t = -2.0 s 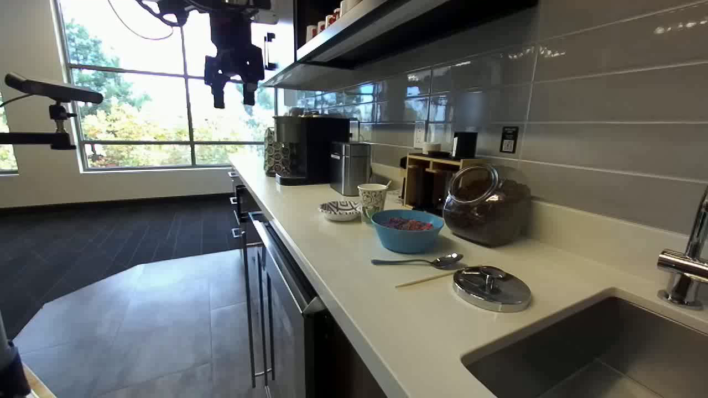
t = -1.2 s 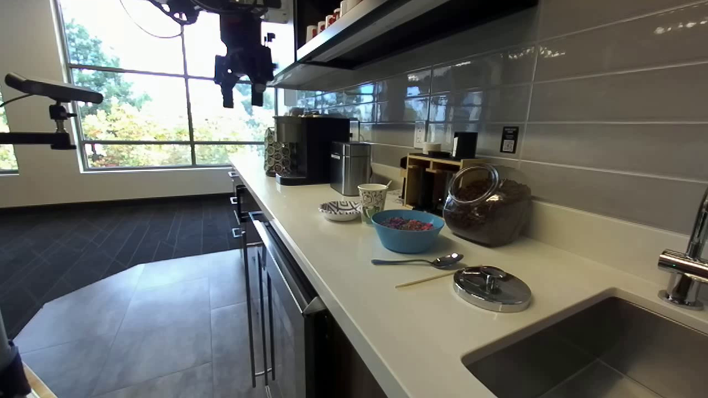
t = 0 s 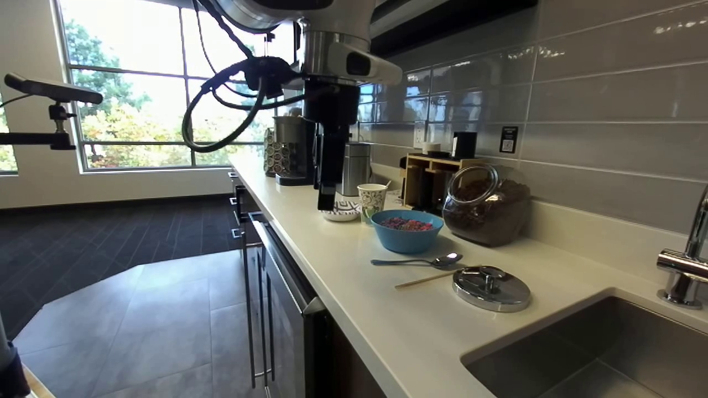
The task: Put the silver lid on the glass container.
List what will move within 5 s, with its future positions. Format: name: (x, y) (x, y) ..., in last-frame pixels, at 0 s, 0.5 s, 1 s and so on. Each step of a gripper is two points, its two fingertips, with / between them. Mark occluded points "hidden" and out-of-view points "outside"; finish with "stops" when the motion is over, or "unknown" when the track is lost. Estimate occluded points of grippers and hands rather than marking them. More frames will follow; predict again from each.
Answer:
gripper: (328, 210)/(322, 191) (344, 208)/(335, 190) (398, 223)/(382, 204) (458, 237)/(435, 219) (481, 251)/(457, 232) (499, 274)/(475, 251) (499, 279)/(476, 256) (500, 279)/(476, 256) (501, 281)/(478, 258) (502, 284)/(483, 265) (503, 287)/(490, 274)

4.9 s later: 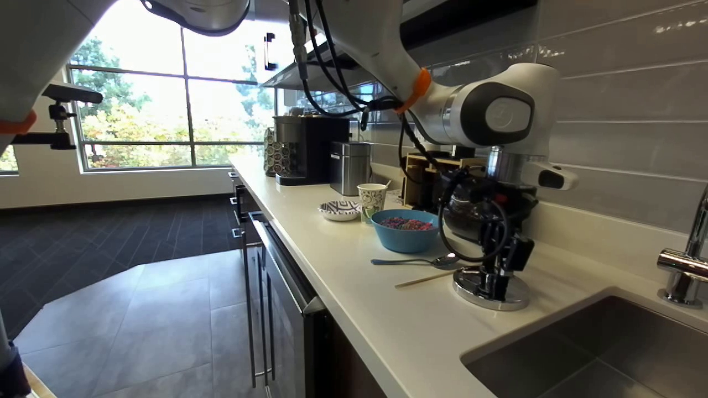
silver lid: (491, 287) (492, 287) (492, 287) (492, 287) (491, 287) (491, 287) (491, 287) (491, 262) (485, 201) (462, 167) (452, 162)
gripper: (503, 287)/(489, 274) (504, 288)/(489, 274) (506, 288)/(491, 274) (506, 288)/(490, 274) (505, 288)/(488, 274) (505, 286)/(487, 271) (501, 286)/(487, 275) (509, 266)/(496, 255) (504, 200)/(491, 191) (458, 160)/(446, 153) (455, 162)/(444, 155)

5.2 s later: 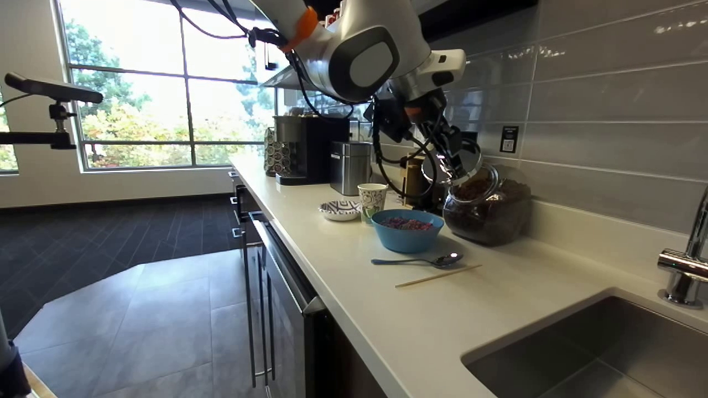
silver lid: (452, 163) (452, 157) (458, 163) (464, 170) (468, 177) stops
gripper: (455, 162)/(444, 155) (455, 153)/(443, 146) (463, 158)/(451, 151) (469, 167)/(457, 160) (472, 176)/(460, 168) (472, 177)/(460, 170) (473, 177)/(461, 170) (471, 179)/(459, 172) stops

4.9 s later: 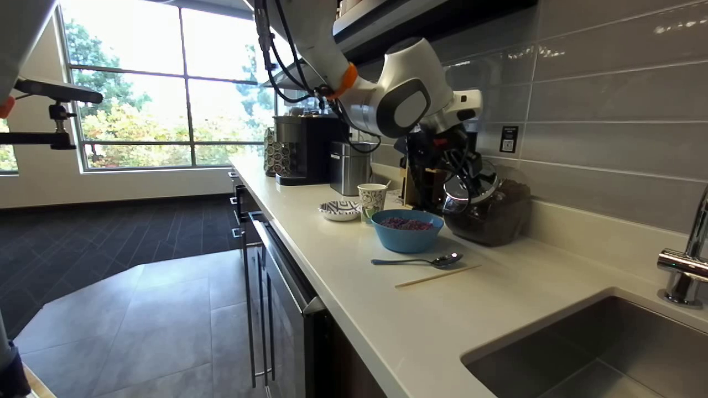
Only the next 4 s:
gripper: (475, 181)/(463, 175) (477, 181)/(464, 175) (476, 181)/(464, 176) (476, 182)/(464, 176) (480, 186)/(461, 177) (484, 186)/(459, 175) (468, 174)/(442, 164) (416, 154)/(387, 143) unknown

